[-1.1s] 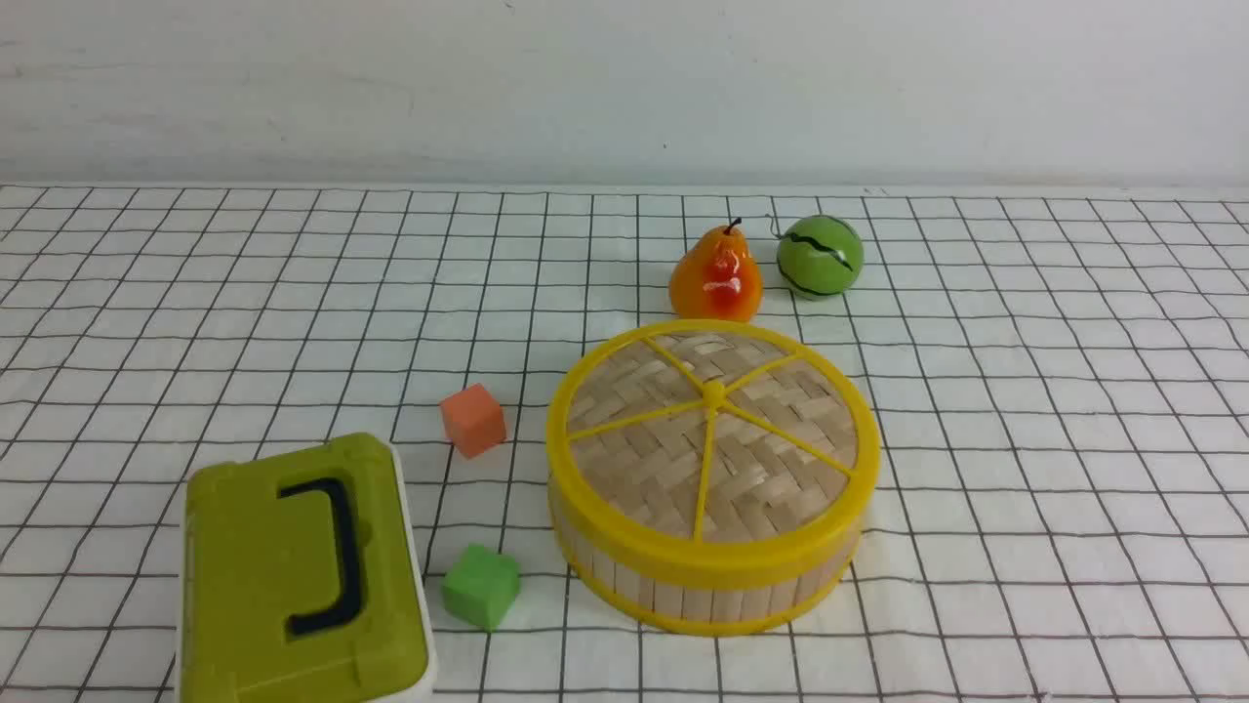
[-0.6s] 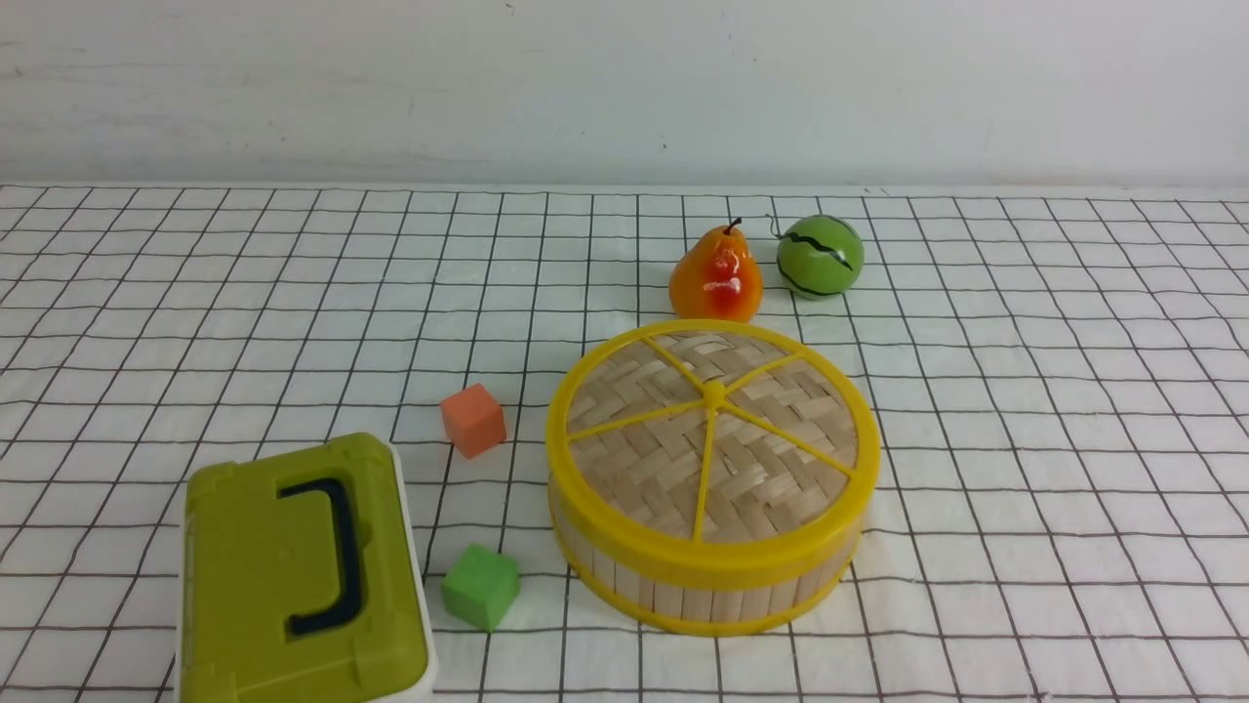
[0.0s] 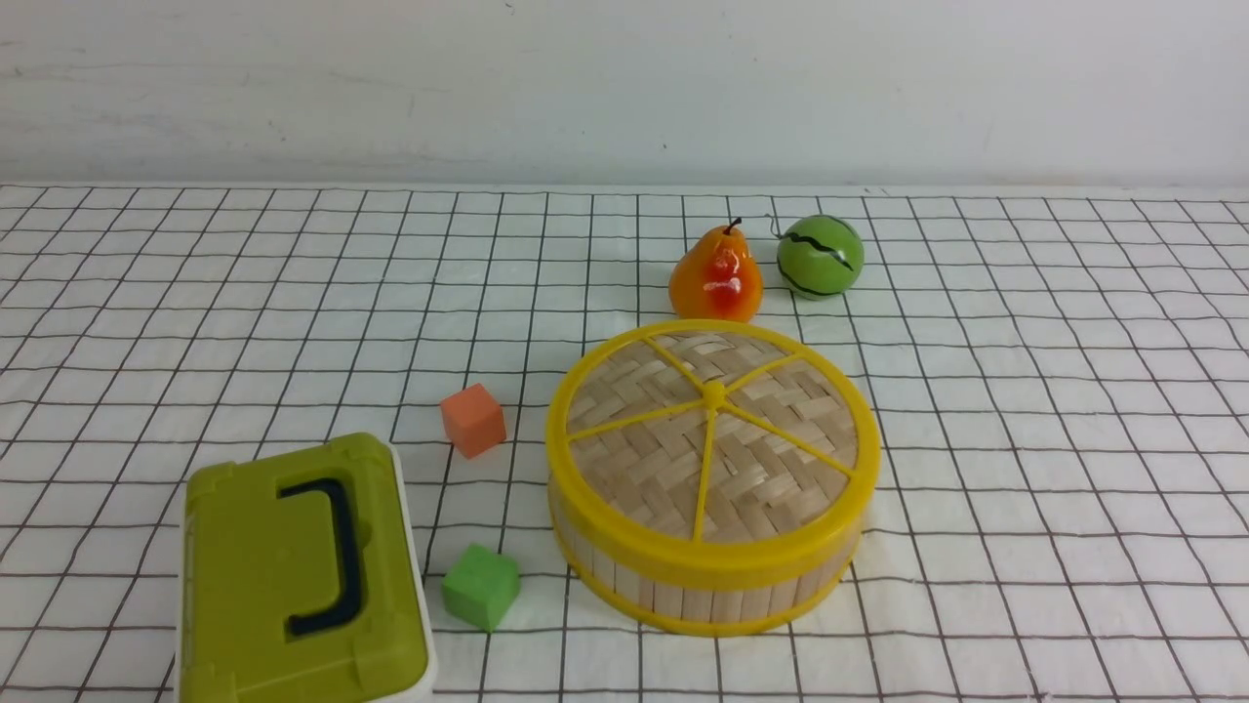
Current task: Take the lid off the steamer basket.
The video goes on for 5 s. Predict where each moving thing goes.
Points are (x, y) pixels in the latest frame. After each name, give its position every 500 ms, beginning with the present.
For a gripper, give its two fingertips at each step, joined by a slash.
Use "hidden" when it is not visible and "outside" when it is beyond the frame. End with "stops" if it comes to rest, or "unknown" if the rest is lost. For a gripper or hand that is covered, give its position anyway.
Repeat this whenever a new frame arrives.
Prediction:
yellow-rimmed woven steamer lid: (712, 445) (712, 445) (712, 445) (712, 445) (712, 445) (712, 445) (712, 445) (729, 429) (853, 309) (1058, 396) (1087, 460)
robot's right gripper: outside outside outside outside outside (886, 310)/(891, 306) (718, 375)/(763, 341) (698, 395)/(719, 382) (819, 239)/(836, 227) (1113, 286)/(1134, 282) (1070, 424)/(1088, 422)

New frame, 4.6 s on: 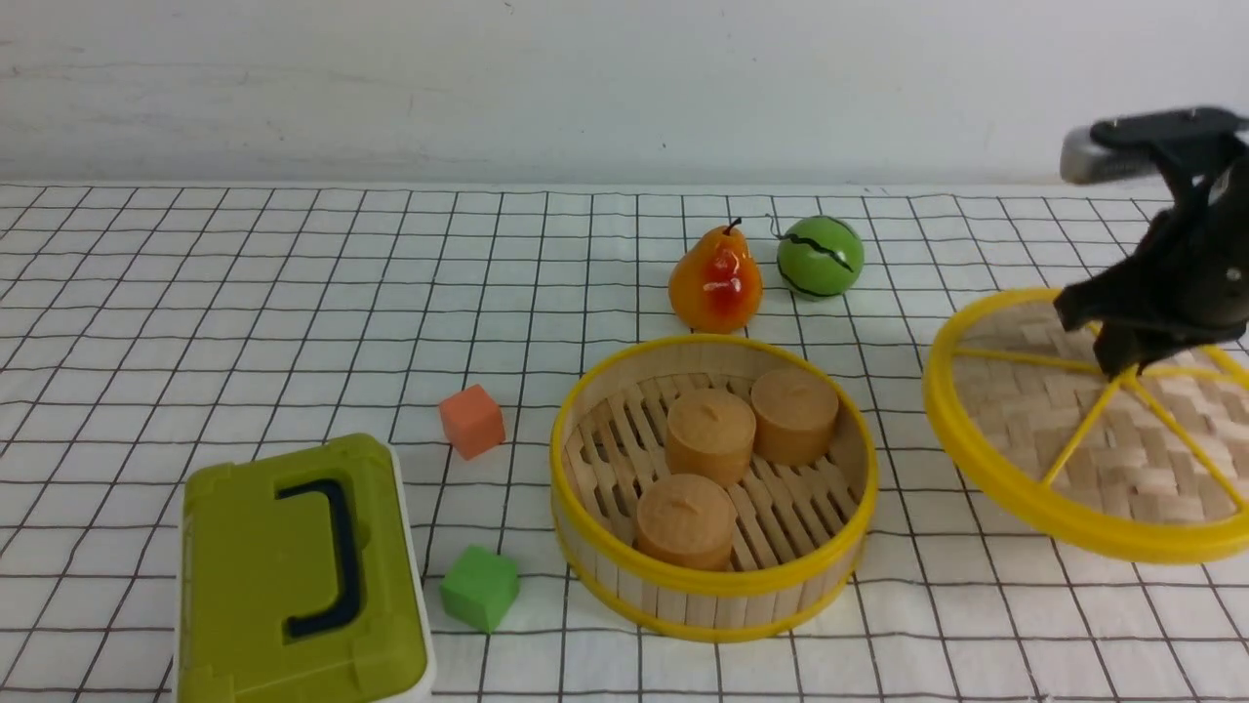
yellow-rimmed woven steamer lid: (1114, 424) (1077, 473) (1062, 492) stops
robot's right gripper: (1108, 344)/(1128, 341) (1060, 432)/(1082, 429) (1100, 338)/(1138, 334) outside outside outside outside outside stops

